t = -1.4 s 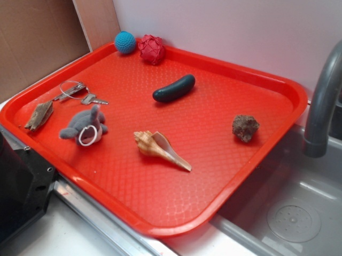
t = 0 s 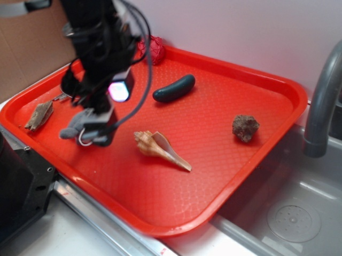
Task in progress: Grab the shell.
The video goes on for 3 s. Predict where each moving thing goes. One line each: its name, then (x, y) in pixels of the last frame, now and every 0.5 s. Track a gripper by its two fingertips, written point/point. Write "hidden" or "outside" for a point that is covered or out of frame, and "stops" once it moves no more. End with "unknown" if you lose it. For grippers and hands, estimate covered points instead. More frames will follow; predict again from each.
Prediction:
tan spiral seashell: (159, 149) (159, 149) (159, 153) (159, 153) (159, 153) (152, 147) (110, 73)
robot's right gripper: (130, 104)/(117, 137) (137, 132)/(124, 170) (146, 121)/(140, 155) (163, 110)/(146, 141) (171, 137)/(145, 167) (172, 142)/(158, 165) (124, 89)/(121, 108)

